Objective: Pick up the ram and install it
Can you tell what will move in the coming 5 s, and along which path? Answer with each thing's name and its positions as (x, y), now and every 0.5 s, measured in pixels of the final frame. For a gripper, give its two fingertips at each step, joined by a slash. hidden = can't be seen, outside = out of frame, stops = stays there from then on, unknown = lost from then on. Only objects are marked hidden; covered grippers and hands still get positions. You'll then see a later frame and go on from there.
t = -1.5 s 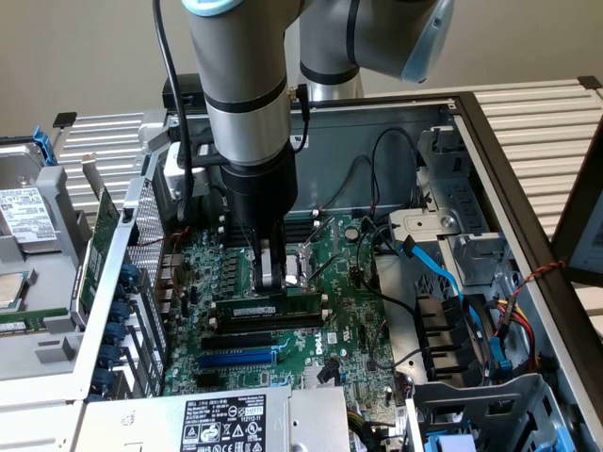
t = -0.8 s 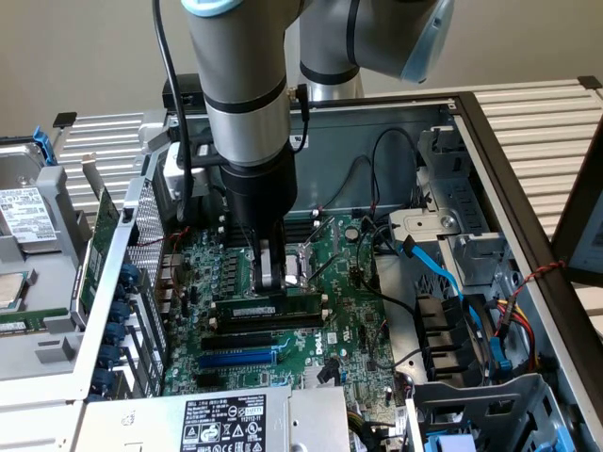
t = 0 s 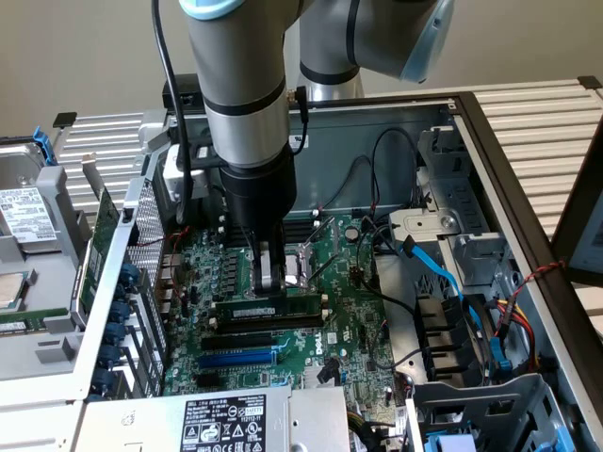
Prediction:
black robot gripper: (278, 306)/(277, 301) (278, 307)/(277, 302) (277, 307)/(276, 302) (277, 308)/(276, 303) (277, 309)/(276, 303) (277, 311)/(275, 302) (277, 314)/(275, 301) (274, 315)/(272, 298) (271, 311)/(269, 295) (269, 304)/(268, 292) (266, 302)/(266, 294)

